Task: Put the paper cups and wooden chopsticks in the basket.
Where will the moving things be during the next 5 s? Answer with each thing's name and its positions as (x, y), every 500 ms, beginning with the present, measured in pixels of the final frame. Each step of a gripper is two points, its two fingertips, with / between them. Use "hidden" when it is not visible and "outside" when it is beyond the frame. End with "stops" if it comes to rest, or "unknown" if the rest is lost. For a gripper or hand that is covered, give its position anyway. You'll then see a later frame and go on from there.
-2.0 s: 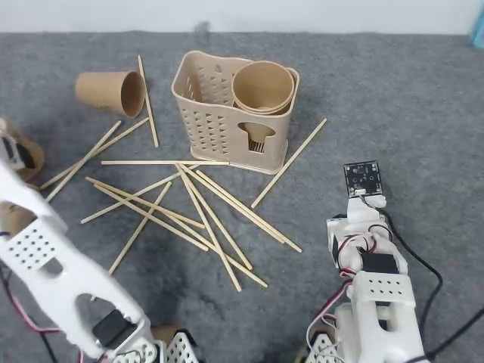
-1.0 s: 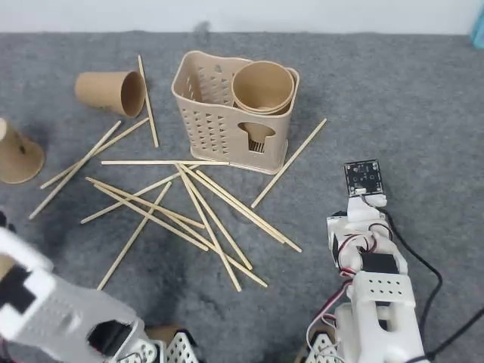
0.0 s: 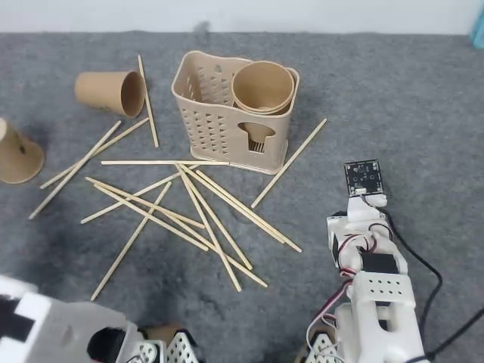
brown paper cup: hidden (18, 324) (23, 327) (14, 320) hidden hidden hidden (135, 78) (221, 41) (235, 40) (244, 45)
left gripper: outside outside outside outside outside outside outside (134, 83)/(150, 74) (224, 50)/(239, 43) (244, 54)/(260, 46) (249, 62)/(265, 58)

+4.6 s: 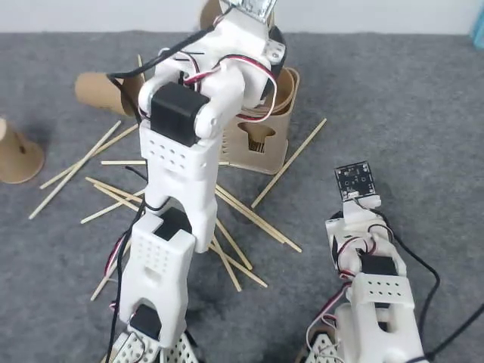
brown paper cup: (238, 39) (245, 46) (253, 53) (257, 82) (259, 88) (260, 94) stops
left gripper: (248, 54)/(265, 47) (249, 64)/(265, 61) (250, 74)/(265, 74) (247, 95)/(259, 98) (246, 80)/(262, 77) (246, 66)/(265, 55) (243, 65)/(260, 54) (237, 82)/(252, 76) (242, 96)/(252, 93) (254, 92)/(263, 93) (244, 81)/(251, 82)

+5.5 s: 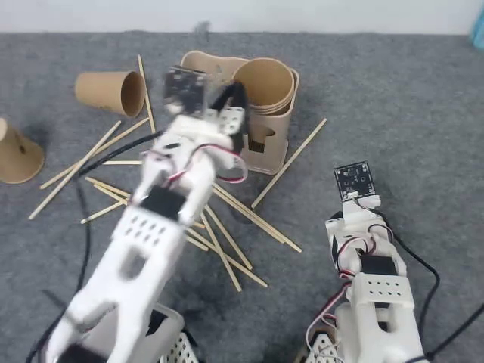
brown paper cup: (14, 152) (14, 152) (14, 152) (14, 152) (9, 168) (4, 185) (2, 194) hidden hidden hidden hidden
left gripper: (233, 82)/(240, 82) (62, 58)/(70, 58) (0, 95)/(4, 83) (2, 125)/(15, 110) outside outside outside (2, 147)/(15, 132) outside outside outside

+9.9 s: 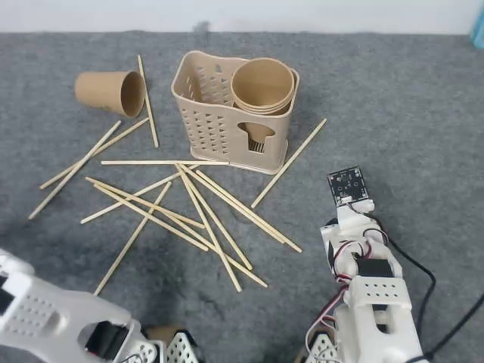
brown paper cup: hidden hidden (18, 204) (14, 206) (12, 209) (13, 215) (15, 216) (7, 219) hidden (59, 104) (190, 69)
left gripper: outside outside (6, 225)/(15, 212) (4, 227)/(12, 216) (1, 229)/(8, 218) (5, 220)/(16, 200) (18, 214)/(39, 195) (6, 209)/(16, 194) outside (79, 117)/(95, 110) (196, 75)/(213, 67)

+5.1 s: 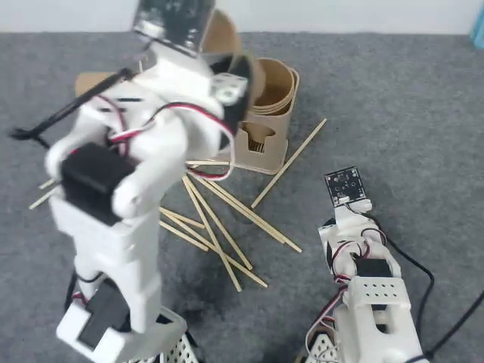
brown paper cup: (222, 61) (235, 67) (248, 74) (256, 80) (260, 87) stops
left gripper: (225, 64)/(242, 57) (238, 78)/(254, 73) (251, 92)/(266, 89) (247, 93)/(285, 92) (221, 63)/(273, 68) (155, 65)/(196, 67) (70, 100)/(90, 94) (34, 141)/(44, 132) (44, 189)/(53, 182) (77, 233)/(85, 228) (104, 242)/(113, 238)
right gripper: (340, 228)/(348, 226) (340, 228)/(348, 226) (340, 228)/(347, 226) (340, 228)/(347, 226) (340, 228)/(347, 226) (340, 228)/(347, 226) (340, 228)/(347, 226) (340, 228)/(347, 226) (339, 224)/(347, 222) (338, 197)/(346, 195) (338, 126)/(346, 126)

